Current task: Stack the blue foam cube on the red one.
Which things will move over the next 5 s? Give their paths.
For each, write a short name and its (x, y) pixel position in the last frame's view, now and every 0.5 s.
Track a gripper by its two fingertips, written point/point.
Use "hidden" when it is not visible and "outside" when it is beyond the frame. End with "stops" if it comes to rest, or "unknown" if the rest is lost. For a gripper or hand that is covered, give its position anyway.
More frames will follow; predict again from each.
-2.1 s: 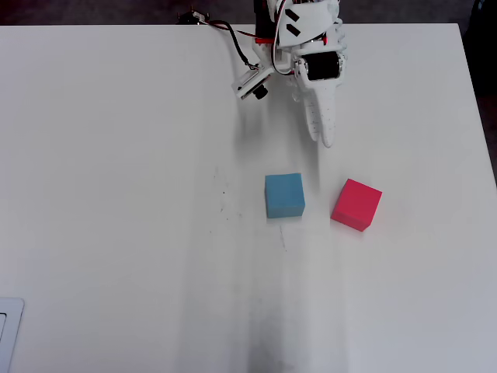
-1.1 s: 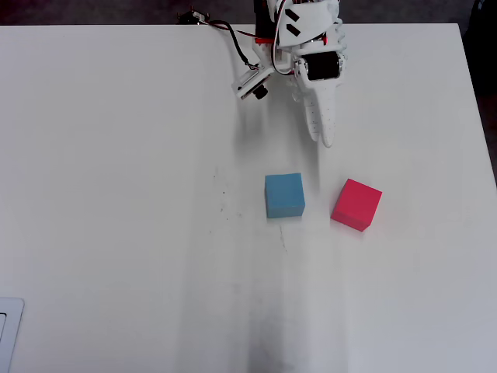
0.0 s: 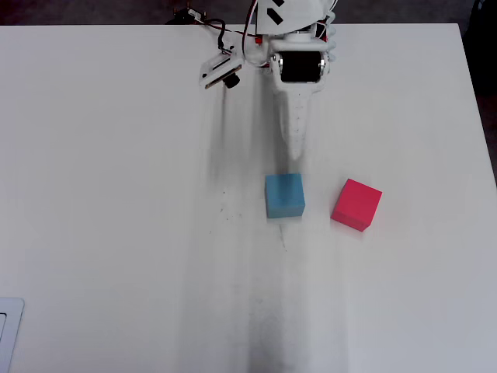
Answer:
blue foam cube: (284, 196) (284, 196) (284, 196) (287, 190) (290, 183) (353, 155) (373, 177) (367, 186) (362, 195) stops
white gripper: (295, 159)/(294, 152) (285, 192)/(285, 174) (287, 212)/(285, 185) (288, 206)/(286, 182) (289, 194)/(287, 176) (358, 164)/(347, 151) (380, 190)/(365, 171) (376, 202)/(361, 178) (372, 214)/(358, 185) (367, 191)/(354, 156) (343, 133)/(331, 118)

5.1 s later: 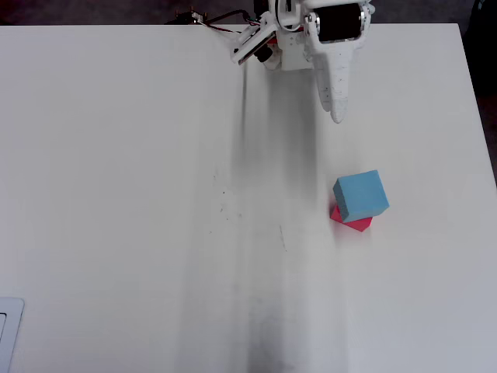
white gripper: (338, 122)/(327, 110) (340, 129)/(330, 120) (342, 136)/(332, 130) (344, 142)/(335, 138) stops

